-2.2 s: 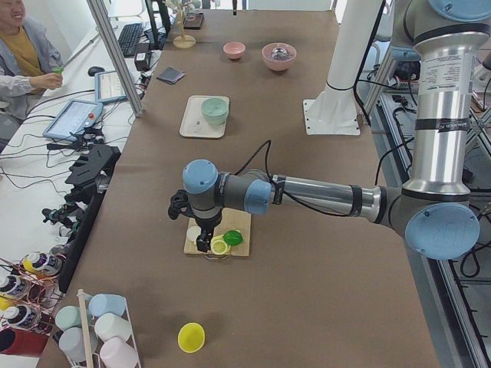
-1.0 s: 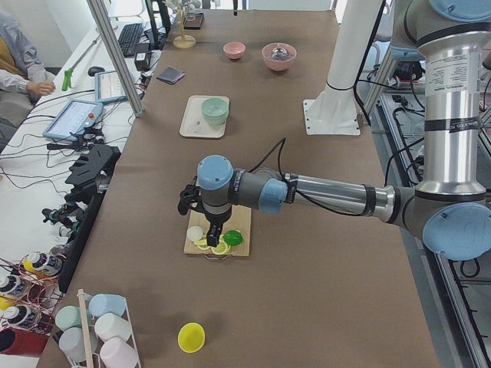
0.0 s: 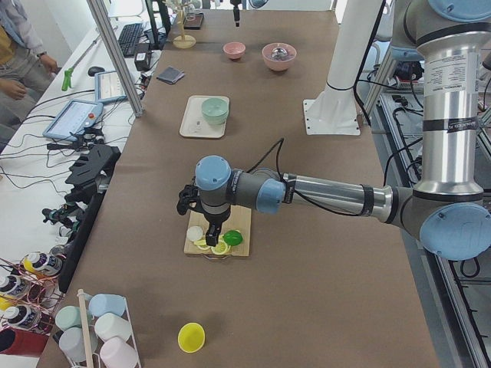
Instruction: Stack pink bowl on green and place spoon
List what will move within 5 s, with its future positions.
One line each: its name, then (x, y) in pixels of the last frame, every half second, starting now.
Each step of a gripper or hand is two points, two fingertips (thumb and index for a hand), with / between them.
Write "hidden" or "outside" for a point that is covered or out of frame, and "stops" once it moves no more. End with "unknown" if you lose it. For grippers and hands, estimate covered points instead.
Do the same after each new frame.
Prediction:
small pink bowl: (234, 51) (234, 51) (234, 51) (234, 51) (227, 51) (218, 57) (212, 71) (214, 87) (215, 94) (214, 98) (213, 100)
hand on the left: (22, 86)/(27, 92) (23, 71)/(27, 77) (24, 57)/(28, 64) outside outside outside outside (30, 91)/(36, 97) outside outside outside
hand on the right: (50, 67)/(57, 74) (48, 57)/(53, 62) (47, 48)/(50, 52) outside outside outside (49, 76)/(54, 80) (29, 84)/(32, 92) (40, 83)/(43, 89) outside outside
robot's left gripper: (215, 242)/(223, 217) (216, 243)/(224, 218) (216, 243)/(224, 218) (216, 242)/(224, 217) (216, 240)/(223, 216) (218, 221)/(218, 198) (221, 196)/(216, 177) (221, 189)/(215, 173) (222, 191)/(217, 174) (223, 194)/(218, 178) (227, 194)/(222, 180)
robot's right gripper: (238, 25)/(237, 19) (238, 34)/(237, 28) (236, 43)/(236, 37) (236, 45)/(236, 41) (232, 44)/(232, 44) (220, 49)/(220, 49) (217, 65)/(218, 65) (221, 81)/(221, 81) (222, 90)/(223, 90) (221, 92)/(222, 92) (220, 94)/(221, 93)

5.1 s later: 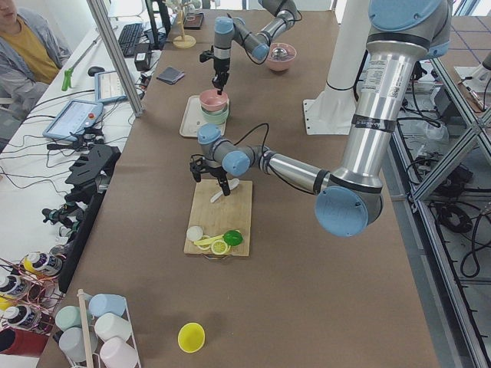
white spoon: (226, 189) (226, 189) (224, 186) (221, 172) (214, 137) (212, 120) (210, 107) hidden hidden (210, 111) (210, 111)
hand on the left: outside outside outside outside (44, 38)/(47, 34) (34, 28)/(37, 23) (30, 26)/(33, 21) (42, 47)/(47, 44) (52, 64)/(57, 62) (54, 71)/(59, 69) (56, 72)/(60, 70)
robot's left gripper: (227, 195)/(222, 180) (227, 198)/(223, 185) (225, 194)/(222, 188) (223, 179)/(223, 178) (217, 135)/(217, 134) (213, 109)/(212, 108) (212, 107)/(211, 102) (207, 127)/(205, 111) (202, 176)/(208, 158) (201, 230)/(212, 208) (205, 250)/(215, 226)
robot's right gripper: (220, 94)/(221, 93) (218, 93)/(220, 91) (213, 88)/(221, 82) (210, 80)/(219, 75) (212, 60)/(220, 56) (218, 42)/(223, 37) (224, 34)/(227, 29) (225, 31)/(227, 26) (225, 24)/(225, 18) (228, 17)/(227, 12) (231, 14)/(229, 8)

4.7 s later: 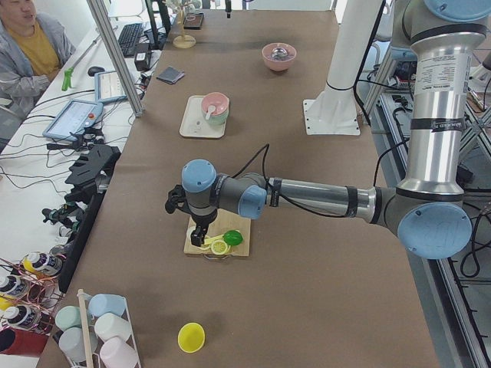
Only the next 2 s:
hand on the left: (55, 73)/(60, 71) (56, 72)/(60, 69) (40, 80)/(44, 80) (23, 90)/(27, 92) (8, 97)/(13, 103)
robot's left gripper: (202, 240)/(212, 217) (206, 251)/(216, 227) stops

